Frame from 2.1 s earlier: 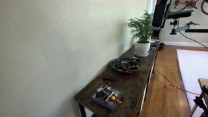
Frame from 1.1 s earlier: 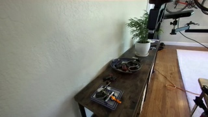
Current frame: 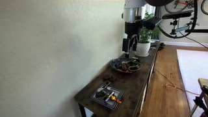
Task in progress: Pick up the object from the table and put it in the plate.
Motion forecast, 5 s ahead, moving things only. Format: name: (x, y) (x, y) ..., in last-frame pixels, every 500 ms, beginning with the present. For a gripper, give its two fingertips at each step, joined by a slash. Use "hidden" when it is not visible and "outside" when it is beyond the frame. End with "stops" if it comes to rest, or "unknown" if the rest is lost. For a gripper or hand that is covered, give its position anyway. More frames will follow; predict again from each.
black robot gripper: (127, 58)/(134, 51) (127, 59)/(134, 51) (123, 63)/(130, 55) (118, 67)/(124, 59) (116, 69)/(120, 62) (116, 71)/(118, 64) (115, 74)/(116, 67) (114, 77)/(114, 70) (114, 79)/(114, 72) (114, 80)/(114, 74) (114, 81)/(114, 75)

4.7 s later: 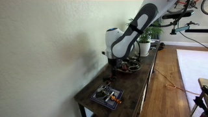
small black clip-like object: (109, 79) (109, 78) (110, 78) (112, 77) (110, 75) (111, 67) (115, 60) (119, 63) (119, 66) stops
black robot gripper: (114, 81)/(114, 74) (114, 81)/(114, 76) (113, 80)/(113, 76) (112, 79)/(112, 76) (110, 76)/(111, 73) (111, 69)/(112, 66) (115, 61)/(116, 59) (119, 64)/(119, 61) (120, 67)/(120, 65) (119, 68)/(120, 65) (118, 68)/(120, 63)

